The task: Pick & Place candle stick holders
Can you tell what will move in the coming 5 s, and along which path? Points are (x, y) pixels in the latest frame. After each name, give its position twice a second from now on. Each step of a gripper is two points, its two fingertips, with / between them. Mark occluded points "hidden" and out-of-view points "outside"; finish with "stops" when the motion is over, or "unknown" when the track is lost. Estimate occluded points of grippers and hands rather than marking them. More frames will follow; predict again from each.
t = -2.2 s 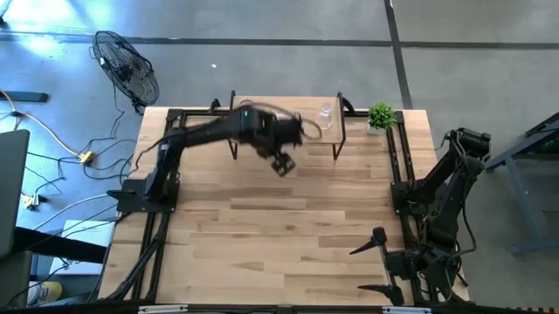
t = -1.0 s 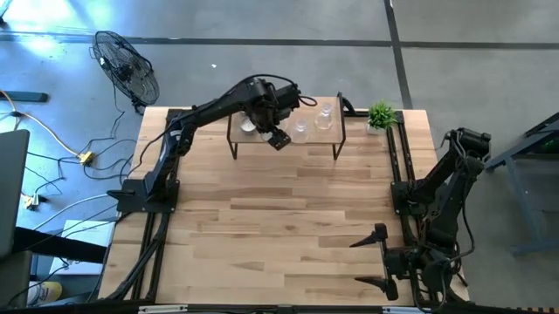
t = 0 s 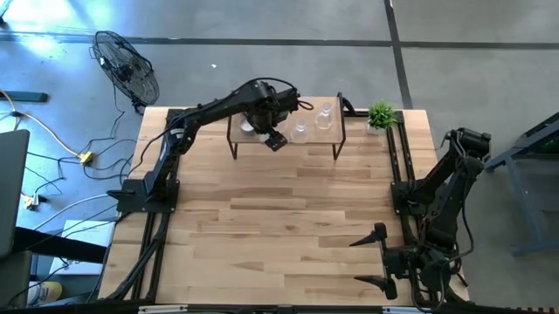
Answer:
robot's left gripper: (260, 131)/(270, 143) (261, 128)/(271, 139) (262, 129)/(271, 140) (260, 127)/(271, 139) (258, 125)/(271, 139) (257, 126)/(271, 141) (255, 125)/(268, 140) (260, 120)/(274, 135) (268, 132)/(281, 145) (269, 146)/(281, 161) (267, 141)/(278, 158)
robot's right gripper: (354, 277)/(350, 247) (354, 277)/(350, 246) (354, 277)/(350, 246) (354, 277)/(350, 246) (355, 278)/(350, 248) (355, 278)/(350, 248) (354, 277)/(350, 246) (354, 276)/(350, 246) (357, 283)/(350, 253) (358, 288)/(349, 257) (341, 273)/(337, 240)

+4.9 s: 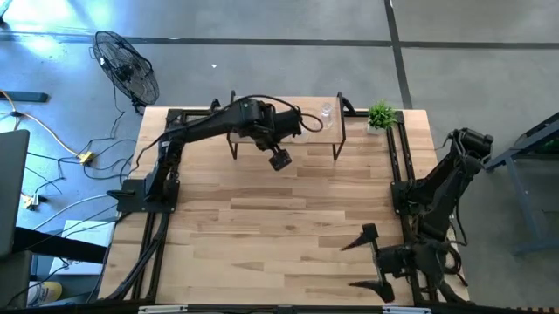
robot's left gripper: (267, 138)/(280, 157) (270, 164)/(271, 166) (266, 171)/(266, 171) (238, 167)/(238, 167) (204, 150)/(204, 150) (213, 167)/(213, 167) (220, 182)/(220, 182) (223, 201)/(223, 201) (224, 202)/(224, 202) (222, 200)/(222, 200) (216, 193)/(216, 193)
robot's right gripper: (348, 285)/(340, 253) (327, 244)/(326, 217) (332, 204)/(339, 188) (364, 182)/(364, 181) (391, 125)/(391, 125) (393, 136)/(393, 136) (374, 170)/(374, 170) (362, 188)/(362, 188) (355, 186)/(355, 186) (351, 178)/(351, 178) (352, 172)/(352, 172)

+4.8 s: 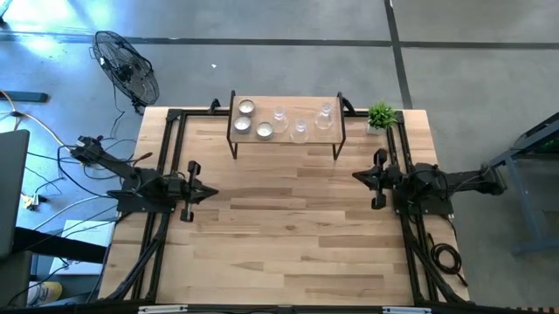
robot's right gripper: (351, 175)/(351, 175) (352, 168)/(352, 168) (351, 163)/(351, 163) (350, 169)/(350, 169) stops

